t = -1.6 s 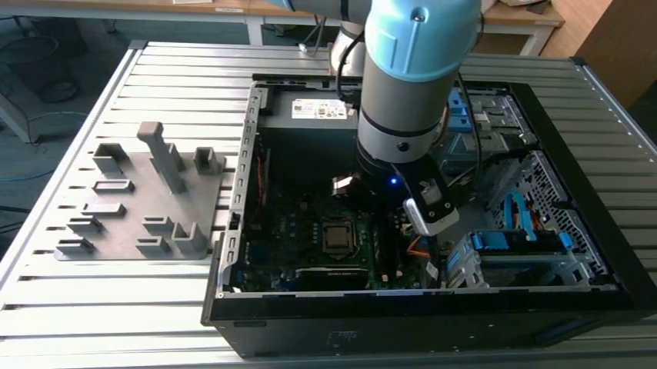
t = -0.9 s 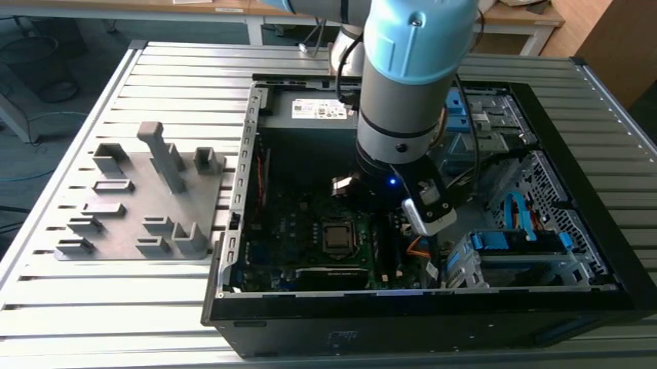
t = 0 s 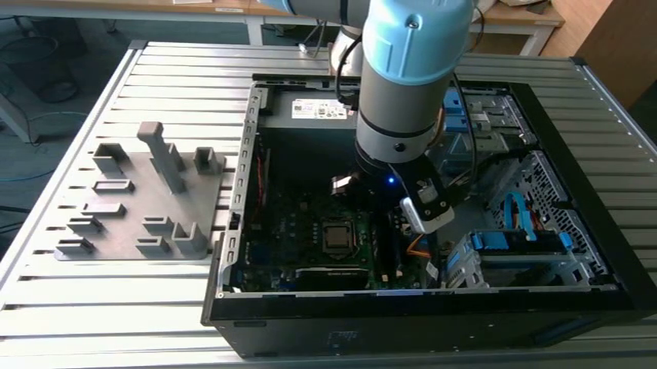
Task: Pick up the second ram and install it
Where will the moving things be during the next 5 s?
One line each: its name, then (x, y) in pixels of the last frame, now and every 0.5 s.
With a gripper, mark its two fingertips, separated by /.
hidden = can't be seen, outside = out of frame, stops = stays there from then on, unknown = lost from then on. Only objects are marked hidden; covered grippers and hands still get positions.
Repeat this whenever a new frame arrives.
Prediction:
gripper: (374, 219)/(372, 219) (375, 222)/(372, 222) (376, 231)/(374, 231) (377, 234)/(375, 234) (379, 234)/(377, 234) (379, 233)/(377, 233) stops

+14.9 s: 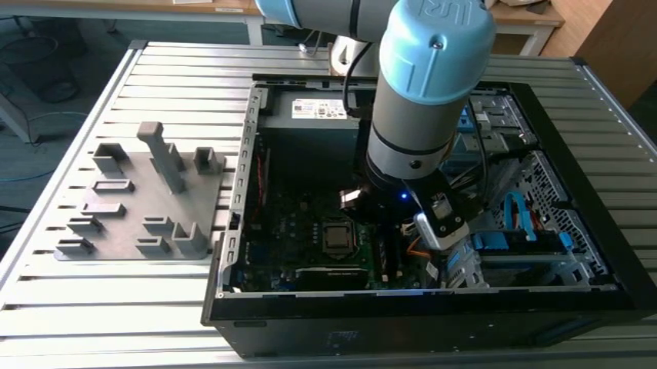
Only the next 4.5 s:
gripper: (382, 230)/(379, 230) (382, 230)/(380, 231) (381, 232)/(379, 232) (381, 233)/(379, 233) (381, 233)/(378, 233) (384, 231)/(376, 232) (387, 224)/(379, 224) (389, 215)/(382, 215) (387, 211)/(387, 211) (387, 211)/(387, 211)

